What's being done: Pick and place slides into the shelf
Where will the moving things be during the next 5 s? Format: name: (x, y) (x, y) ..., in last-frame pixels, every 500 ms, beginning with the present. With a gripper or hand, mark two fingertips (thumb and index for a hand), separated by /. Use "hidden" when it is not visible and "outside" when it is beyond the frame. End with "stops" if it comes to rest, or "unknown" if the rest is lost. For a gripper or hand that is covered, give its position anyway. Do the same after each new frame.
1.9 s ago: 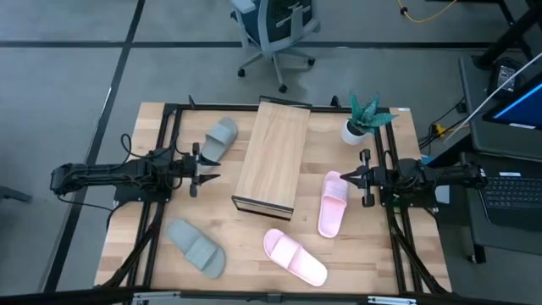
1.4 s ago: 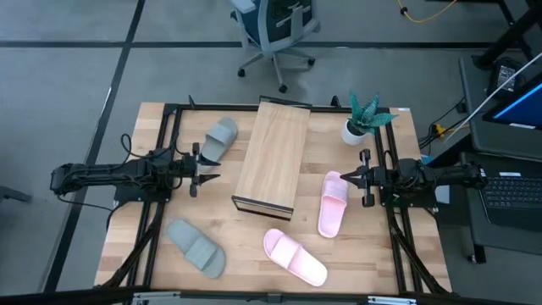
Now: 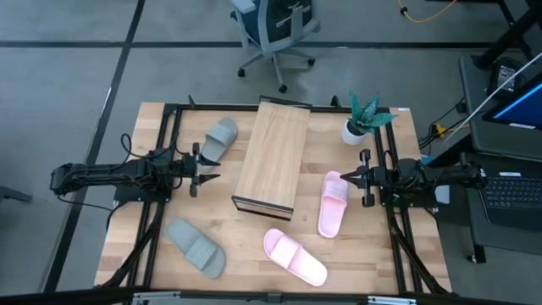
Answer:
robot's left gripper: (221, 166)/(221, 176) (221, 166)/(221, 176) (221, 166)/(221, 176) (221, 166)/(221, 175) (221, 160)/(221, 168) (218, 159)/(218, 160) (216, 154)/(216, 154) (228, 158)/(228, 158) stops
robot's right gripper: (341, 177)/(341, 177) (341, 177)/(341, 177) (341, 177)/(341, 177) (341, 177)/(341, 177) (341, 176)/(341, 175) (344, 172)/(344, 172) (349, 166)/(349, 166) (355, 162)/(355, 161) (349, 178)/(349, 178) (347, 192)/(347, 192) (345, 200)/(345, 200)

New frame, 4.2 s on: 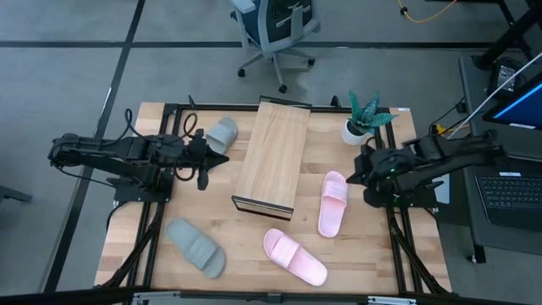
robot's right gripper: (347, 184)/(347, 184) (347, 200)/(347, 200) (345, 204)/(345, 204) (337, 208)/(338, 203) (337, 209)/(340, 198) (339, 206)/(342, 197) (337, 205)/(340, 197) (335, 201)/(339, 193) (333, 203)/(336, 195) (334, 200)/(338, 192) (338, 195)/(341, 187)

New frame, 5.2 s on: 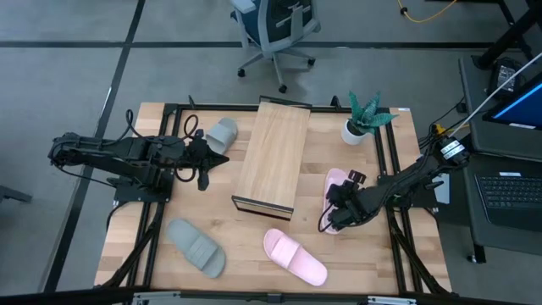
pink slide sandal: (335, 201) (335, 200) (332, 203) (329, 195) (327, 173) (324, 150) (319, 140) (310, 129) (297, 124) (291, 124) (288, 119)
human hand: outside outside outside outside outside outside outside outside (356, 302)/(352, 303) (343, 293)/(328, 303) (338, 285)/(318, 298)
robot's right gripper: (338, 194)/(341, 187) (339, 191)/(339, 190) (338, 193)/(338, 192) (338, 184)/(338, 184) (333, 164)/(333, 164) (325, 133)/(325, 132) (318, 124)/(318, 124) (306, 116)/(306, 115) (295, 112)/(295, 111) (288, 114)/(287, 114) (285, 107)/(284, 107)

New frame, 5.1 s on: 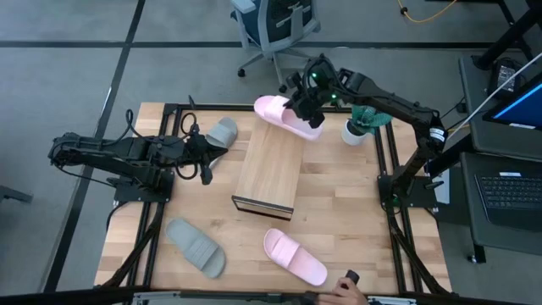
human hand: (338, 283)/(318, 297) (335, 276)/(314, 291) (327, 269)/(307, 287) (328, 263)/(309, 281) (327, 263)/(308, 281) (325, 261)/(307, 280) (322, 259)/(303, 279) (318, 257)/(299, 277) (316, 256)/(297, 275) stops
robot's right gripper: (285, 107)/(285, 106) (284, 107)/(284, 107) (282, 109)/(282, 109) (284, 106)/(284, 106) (283, 105)/(283, 104) (282, 104)/(282, 103) (279, 102)/(279, 101) stops

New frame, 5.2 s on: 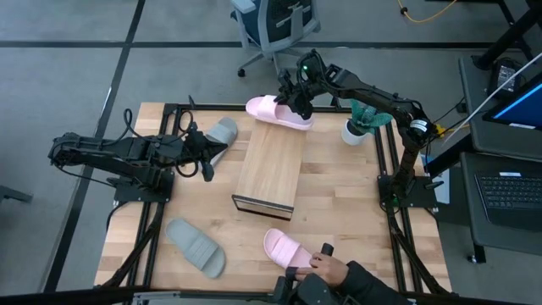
human hand: (313, 257)/(295, 274) (313, 262)/(295, 276) (315, 271)/(296, 285) (316, 277)/(297, 290) outside outside outside outside outside outside outside
robot's right gripper: (276, 103)/(275, 101) (279, 107)/(276, 103) (277, 112)/(274, 108) (277, 117)/(275, 112) (283, 129)/(283, 128) (297, 137)/(297, 137) (309, 135)/(309, 135) (312, 130)/(312, 130) (307, 126)/(307, 126) (311, 132)/(311, 132) (307, 128)/(307, 128)

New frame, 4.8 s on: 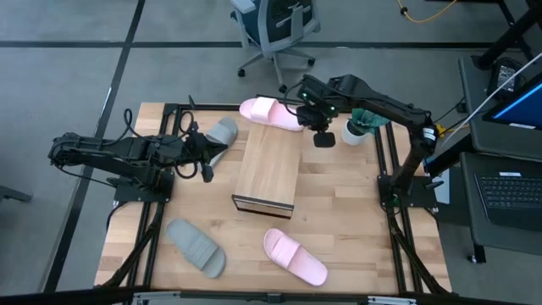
robot's right gripper: (309, 130)/(309, 130) (310, 131)/(310, 131) (310, 160)/(310, 160) (316, 200)/(316, 200) (313, 225)/(313, 225) (312, 235)/(312, 235) (312, 242)/(312, 242) (301, 249)/(300, 249) (291, 261)/(289, 257) (297, 264)/(293, 257) (298, 262)/(294, 256)

